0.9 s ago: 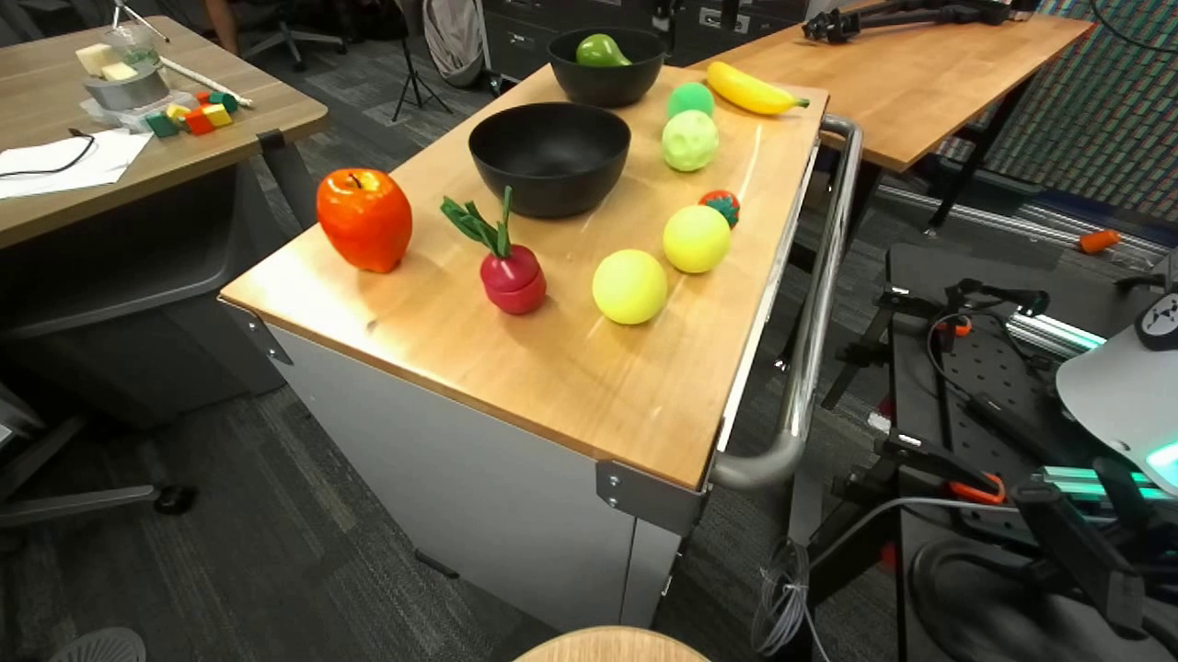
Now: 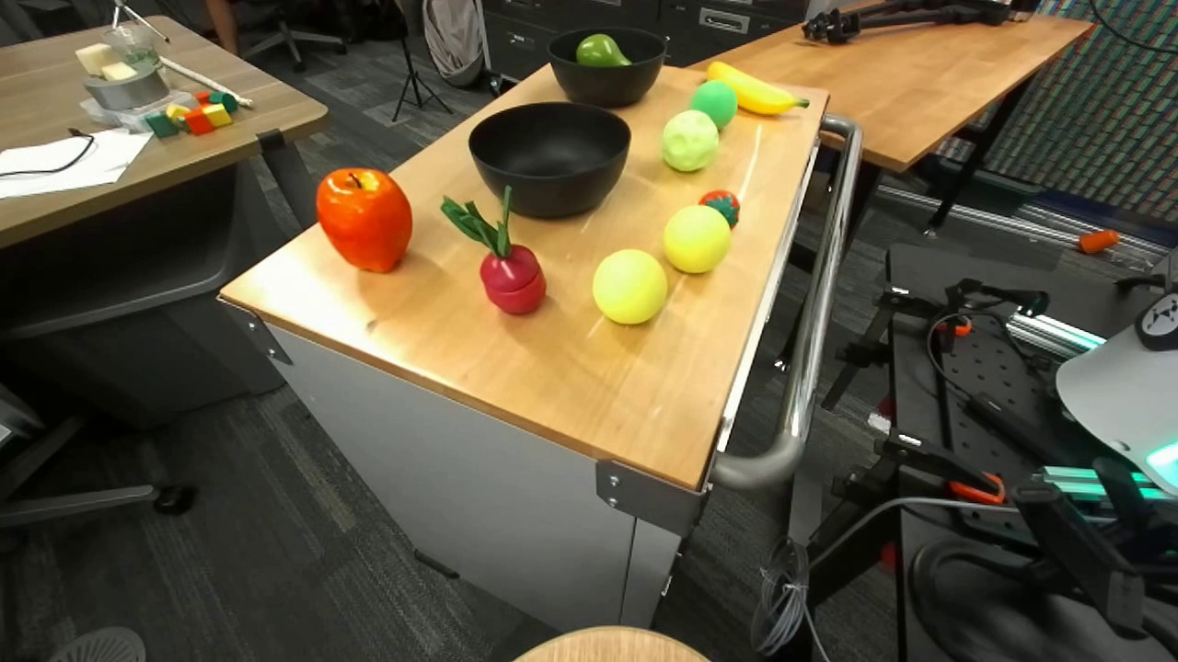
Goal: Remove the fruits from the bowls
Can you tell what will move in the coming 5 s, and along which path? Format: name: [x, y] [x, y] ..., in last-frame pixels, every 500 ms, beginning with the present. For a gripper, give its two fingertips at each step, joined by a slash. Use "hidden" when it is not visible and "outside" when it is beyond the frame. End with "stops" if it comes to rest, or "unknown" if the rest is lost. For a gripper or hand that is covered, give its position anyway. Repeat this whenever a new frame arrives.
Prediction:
dark green toy fruit: [604, 57] [604, 57] [604, 57] [603, 57] [599, 58] [594, 60] [590, 58] [588, 46] [598, 2] hidden [753, 64]
gripper: outside outside outside/[590, 0] [616, 23]/[593, 41] [615, 36]/[592, 58] [619, 54]/[594, 78] [605, 83]/[586, 99] [606, 71]/[591, 80] outside [710, 17]/[694, 22] [773, 93]/[761, 99]

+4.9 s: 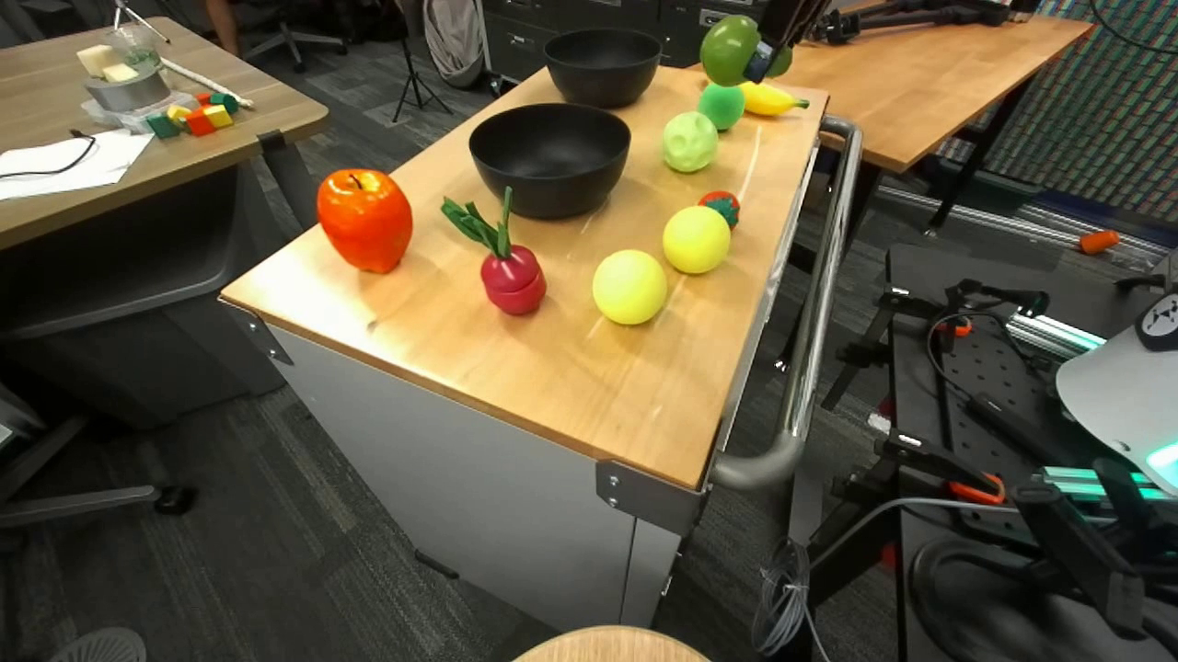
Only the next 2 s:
dark green toy fruit: [744, 52] [780, 100] [817, 148] [832, 167] [832, 167]
gripper: [764, 76]/[752, 82] [774, 105]/[763, 111] [771, 118]/[759, 122] [775, 106]/[756, 108] [814, 46]/[796, 37]

